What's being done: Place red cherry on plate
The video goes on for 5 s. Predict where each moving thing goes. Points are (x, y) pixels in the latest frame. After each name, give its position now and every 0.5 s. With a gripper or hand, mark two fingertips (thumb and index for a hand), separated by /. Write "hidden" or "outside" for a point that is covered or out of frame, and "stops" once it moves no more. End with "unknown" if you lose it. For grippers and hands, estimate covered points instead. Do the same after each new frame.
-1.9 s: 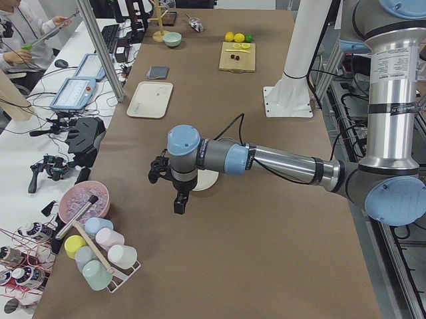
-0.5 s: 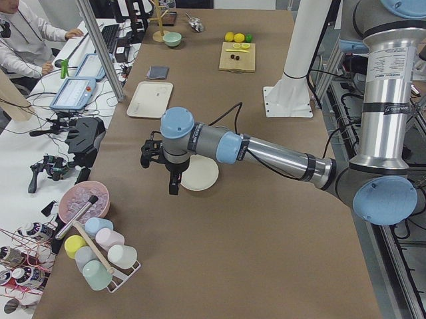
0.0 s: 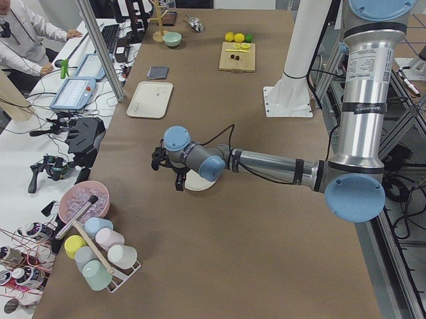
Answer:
round cream plate: (198, 173) (197, 171) (196, 170) (194, 164) (191, 144) (186, 120) (189, 101) (196, 94) (199, 95) stops
left gripper: (179, 191)/(180, 188) (183, 192)/(184, 190) (187, 194)/(188, 191) (188, 190)/(189, 187) (183, 170)/(183, 168) (183, 141)/(184, 139) (192, 116)/(192, 115) (200, 108)/(200, 107) (201, 110)/(202, 108) (195, 129)/(196, 127) (182, 163)/(185, 160)
hand on the left: (51, 64)/(51, 70) outside outside outside outside outside outside outside (19, 65)/(21, 69) (25, 64)/(27, 68) (38, 63)/(39, 67)
hand on the right: (75, 35)/(82, 35) (62, 36)/(68, 37) (49, 37)/(53, 39) (39, 38)/(43, 40) (39, 38)/(43, 40) (39, 38)/(42, 39) outside outside (54, 37)/(58, 40) (57, 36)/(62, 40) (64, 36)/(70, 40)

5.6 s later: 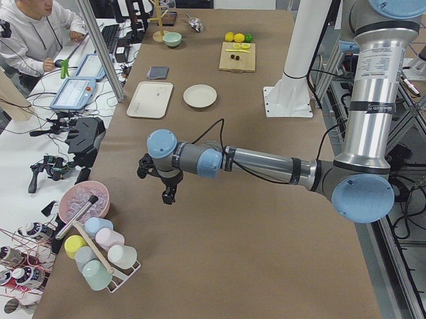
pair of dark red cherries: (235, 57) (235, 57) (235, 57) (235, 57) (235, 57) (235, 57) (235, 57) (235, 57) (235, 57) (233, 58) (226, 57)
left gripper: (166, 204)/(171, 201) (177, 217)/(181, 214) (186, 229)/(190, 226) (187, 226)/(190, 223) (186, 224)/(190, 221) (185, 222)/(189, 219) (184, 220)/(187, 217) (182, 217)/(185, 214) stops
right gripper: outside outside (204, 16)/(204, 14) (203, 27)/(204, 25) (210, 38)/(211, 36) (220, 49)/(220, 47) (226, 56)/(227, 54) (229, 59)/(231, 57) (232, 61)/(233, 59) (230, 59)/(231, 58) (223, 57)/(224, 56)
hand on the right: (72, 36)/(79, 40) (71, 36)/(77, 41) (71, 37)/(75, 41) (70, 37)/(74, 42) (68, 38)/(72, 43) (66, 39)/(70, 43) (62, 41)/(65, 45) (57, 43)/(59, 48) (54, 44)/(54, 49) (52, 43)/(53, 49) (48, 41)/(48, 47)

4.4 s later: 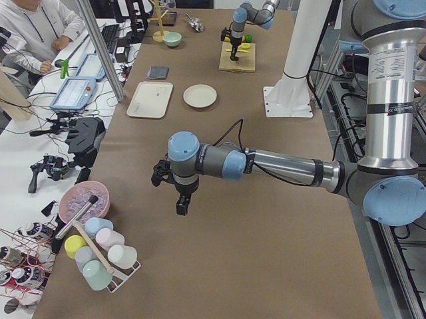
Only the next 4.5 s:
pair of dark red cherries: (234, 58) (227, 57) (219, 62) (209, 71) (200, 79) (196, 85) (196, 89) (196, 94) stops
right gripper: (232, 60)/(233, 58) (225, 58)/(226, 57) (216, 62)/(217, 61) (207, 71)/(207, 70) (197, 79)/(198, 78) (195, 76)/(196, 74) (197, 65)/(198, 63) (199, 54)/(200, 52) outside outside
hand on the right: (53, 44)/(54, 49) (49, 42)/(50, 47) (51, 41)/(51, 47) (56, 42)/(57, 47) (60, 42)/(62, 48) outside outside outside outside outside

